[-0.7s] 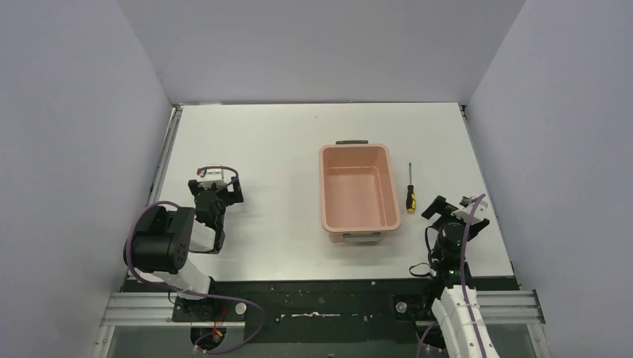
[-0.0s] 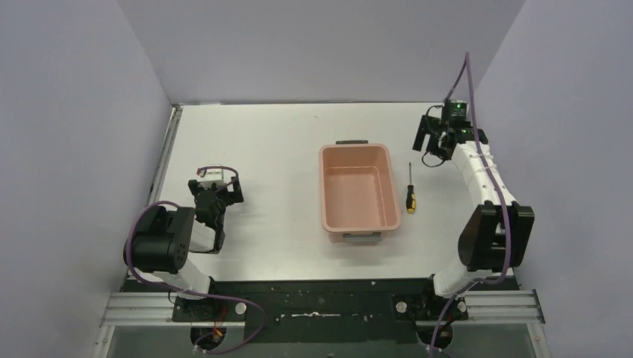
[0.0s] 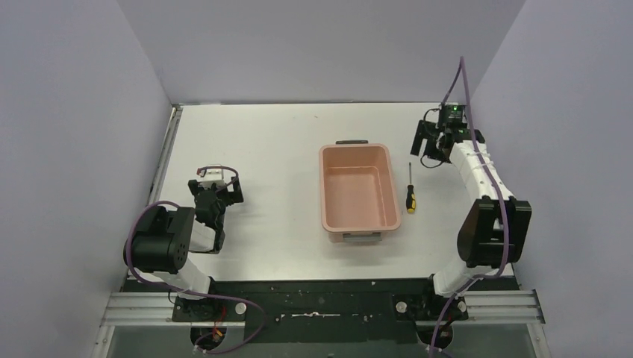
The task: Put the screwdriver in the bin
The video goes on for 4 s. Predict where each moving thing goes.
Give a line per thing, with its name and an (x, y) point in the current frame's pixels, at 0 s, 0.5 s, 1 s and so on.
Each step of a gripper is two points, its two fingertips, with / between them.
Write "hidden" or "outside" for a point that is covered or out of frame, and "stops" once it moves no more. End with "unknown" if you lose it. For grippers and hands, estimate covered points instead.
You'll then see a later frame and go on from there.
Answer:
black and yellow screwdriver: (410, 189) (415, 187) (423, 169) (408, 157) (351, 185) (354, 203) stops
right gripper: (414, 153)/(459, 160) (414, 181)/(435, 184) (419, 177)/(427, 178) (403, 164)/(412, 164) (347, 193)/(356, 193) (352, 217)/(361, 217) (341, 199)/(374, 200) (364, 171)/(410, 175) (399, 170)/(447, 175)

